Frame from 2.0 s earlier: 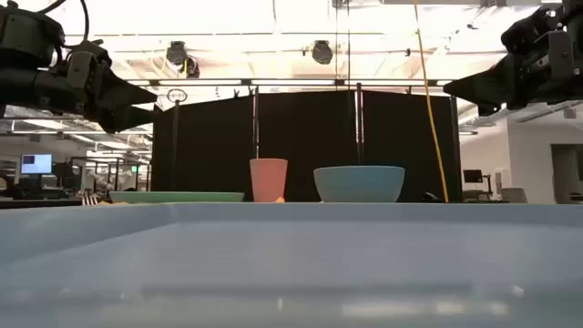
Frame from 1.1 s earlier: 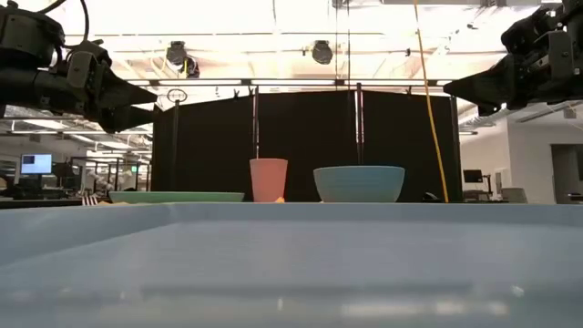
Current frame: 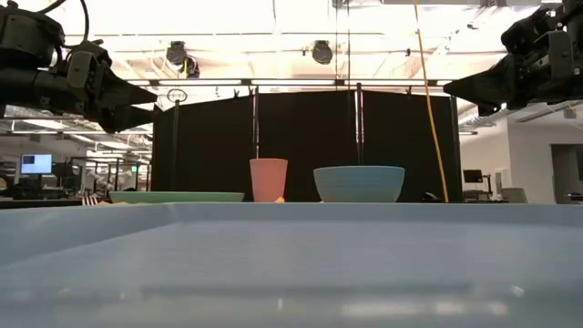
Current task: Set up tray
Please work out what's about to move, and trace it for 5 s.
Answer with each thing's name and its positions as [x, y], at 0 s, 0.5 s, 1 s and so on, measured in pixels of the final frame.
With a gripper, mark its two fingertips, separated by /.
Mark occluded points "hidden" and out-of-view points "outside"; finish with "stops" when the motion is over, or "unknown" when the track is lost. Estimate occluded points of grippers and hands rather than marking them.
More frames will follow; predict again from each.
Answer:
robot's left gripper: [162, 117]/[157, 99] [162, 117]/[157, 99] [162, 117]/[157, 99] [162, 118]/[159, 100] [163, 112]/[159, 88] [160, 104]/[164, 91] [163, 107]/[162, 76] [157, 137]/[160, 107] [157, 137]/[161, 109] [157, 141]/[161, 113] [156, 144]/[161, 117]
robot's right gripper: [445, 93]/[445, 93] [444, 77]/[444, 77] [451, 27]/[451, 27] [439, 50]/[439, 50] [419, 111]/[419, 111] [404, 94]/[404, 94] [347, 119]/[346, 124] [307, 118]/[308, 118] [275, 137]/[277, 135] [271, 149]/[273, 147] [276, 157]/[278, 155]

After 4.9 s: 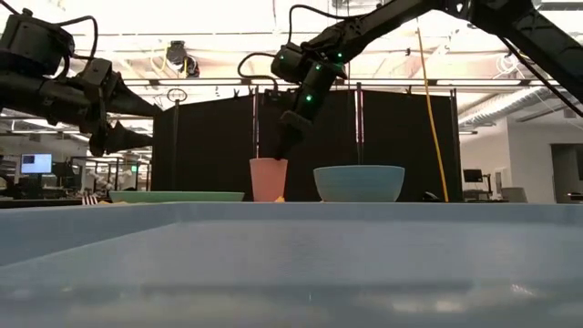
pink cup: [269, 181] [269, 181] [269, 181] [279, 166] [288, 130] [312, 117] [348, 110] [415, 111] [476, 131] [504, 140] [520, 165]
robot's left gripper: [156, 144]/[161, 117] [156, 144]/[161, 118] [156, 144]/[161, 118] [156, 143]/[161, 118] [156, 146]/[161, 121] [155, 155]/[162, 131] [155, 155]/[162, 131] [154, 156]/[162, 131] [154, 156]/[162, 132] stops
robot's right gripper: [276, 157]/[278, 155] [274, 160]/[276, 158] [272, 164]/[273, 163] [275, 156]/[275, 156] [285, 109]/[285, 109] [310, 80]/[310, 80] [349, 78]/[349, 78] [419, 73]/[419, 73] [484, 91]/[484, 91] [503, 90]/[503, 90] [531, 134]/[531, 134]

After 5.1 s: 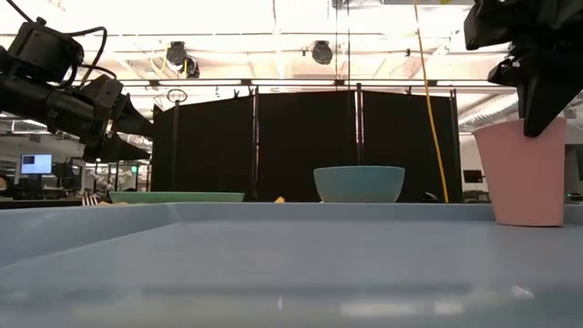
robot's left gripper: [151, 156]/[163, 136] [151, 156]/[163, 136] [151, 156]/[163, 137] [151, 156]/[163, 137] [151, 156]/[163, 137] [151, 156]/[163, 137] [151, 156]/[163, 137] [156, 149]/[166, 124] [164, 136]/[162, 100] [165, 114]/[155, 80] [157, 86]/[152, 64]
robot's right gripper: [531, 135]/[531, 135] [538, 134]/[536, 134] [534, 133]/[527, 135] [536, 131]/[521, 136] [520, 99]/[506, 109] outside [320, 47]/[315, 58] [271, 87]/[272, 91] [272, 88]/[273, 92] [272, 88]/[273, 92] [276, 93]/[276, 97]

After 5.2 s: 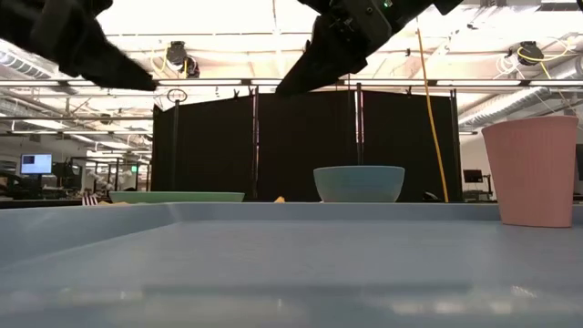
folded yellow napkin: [173, 208] [173, 208] [173, 208] [173, 208] [176, 208] [179, 208] [174, 207] [159, 200] [149, 184] [144, 164] [143, 158]
robot's left gripper: [158, 89]/[153, 82] [138, 152]/[127, 184] [128, 187]/[106, 223] [146, 193]/[128, 233] [146, 208]/[136, 228] [150, 220]/[144, 236] [147, 228]/[147, 229] [150, 194]/[150, 194] [156, 146]/[156, 146] [158, 120]/[158, 120] [179, 115]/[179, 115]
robot's right gripper: [276, 93]/[277, 97] [283, 108]/[283, 110] [277, 101]/[278, 105] stops

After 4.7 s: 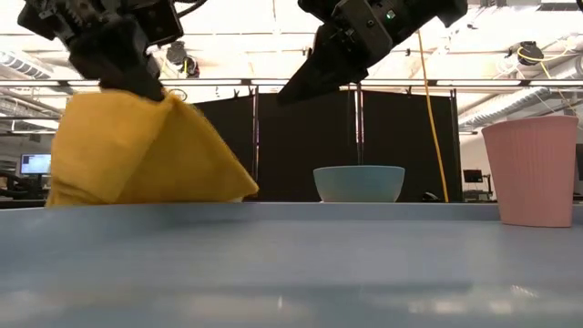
folded yellow napkin: [142, 154] [148, 163] [160, 177] [204, 176] [216, 228] [217, 241] [217, 241] [217, 241] [217, 241] [213, 242] [197, 244]
robot's left gripper: [165, 99]/[165, 99] [194, 120]/[194, 120] [215, 121]/[215, 121] [241, 110]/[241, 110] [228, 105]/[224, 70] [254, 79]/[241, 40] [241, 18]/outside [199, 47]/[190, 25] [199, 54]/[192, 33] stops
robot's right gripper: [276, 101]/[277, 104] [277, 100]/[277, 102] [278, 77]/[278, 81] [279, 71]/[279, 75] [280, 72]/[279, 76] [296, 66]/[289, 79] [288, 85]/[283, 91] [267, 159]/[267, 159] [262, 199]/[262, 199] [276, 210]/[276, 210] [269, 234]/[269, 234]

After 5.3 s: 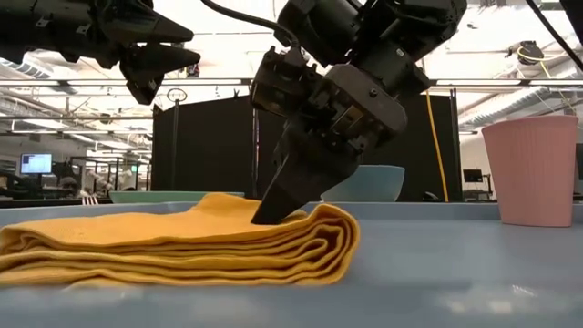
folded yellow napkin: [187, 245] [188, 248] [180, 248] [172, 247] stops
robot's left gripper: [199, 56]/[192, 36] [199, 57]/[191, 37] [199, 62]/[192, 42] [198, 64]/[192, 44] [198, 66]/[191, 47] [197, 68]/[191, 49] [196, 79]/[191, 61] [193, 104]/[192, 89] [180, 165]/[185, 159] [192, 164]/[195, 165] [187, 188]/[190, 191]
robot's right gripper: [265, 238]/[265, 238] [260, 232]/[260, 232] [232, 232]/[232, 232] [223, 233]/[223, 233] [218, 228]/[217, 228] [208, 190]/[207, 193] [217, 127]/[216, 130] [223, 138]/[223, 139] [234, 78]/[232, 84] [248, 81]/[246, 87] [250, 81]/[248, 86]

